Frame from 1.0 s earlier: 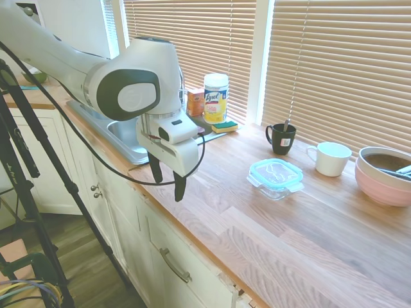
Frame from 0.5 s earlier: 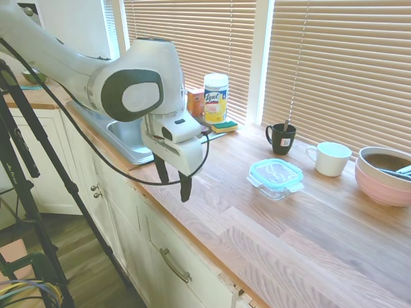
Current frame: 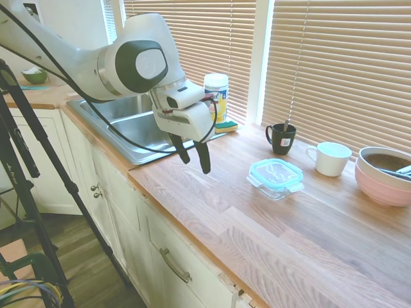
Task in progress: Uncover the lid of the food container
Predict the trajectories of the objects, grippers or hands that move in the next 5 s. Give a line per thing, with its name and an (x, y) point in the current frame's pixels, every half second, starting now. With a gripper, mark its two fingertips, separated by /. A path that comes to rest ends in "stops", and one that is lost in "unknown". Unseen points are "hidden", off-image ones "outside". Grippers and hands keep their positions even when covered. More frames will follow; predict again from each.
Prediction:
gripper: (208, 168)/(190, 160) (237, 159)/(219, 153) (266, 172)/(251, 155) (300, 190)/(286, 163) (297, 206)/(289, 175) (291, 211)/(286, 180) (297, 203)/(291, 174) (298, 200)/(293, 171) (295, 200)/(292, 179) (296, 190)/(295, 183) (297, 178)/(297, 177)

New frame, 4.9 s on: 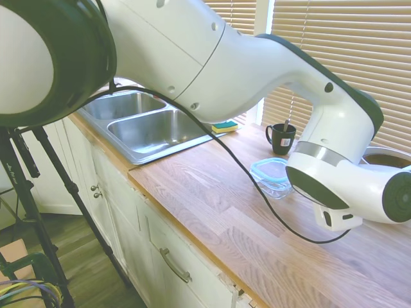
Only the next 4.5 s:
clear lid with teal rim: (277, 170) (277, 160) (271, 151) (257, 142) (235, 138) (235, 143) (218, 153) (208, 169) (210, 173) (211, 174)
gripper: (296, 182)/(296, 181) (297, 159)/(297, 159) (284, 140)/(284, 140) (268, 122)/(268, 122) (240, 119)/(240, 119) (232, 125)/(232, 125) (208, 135)/(208, 135) (189, 157)/(189, 157) (195, 160)/(195, 160) (195, 161)/(195, 161)

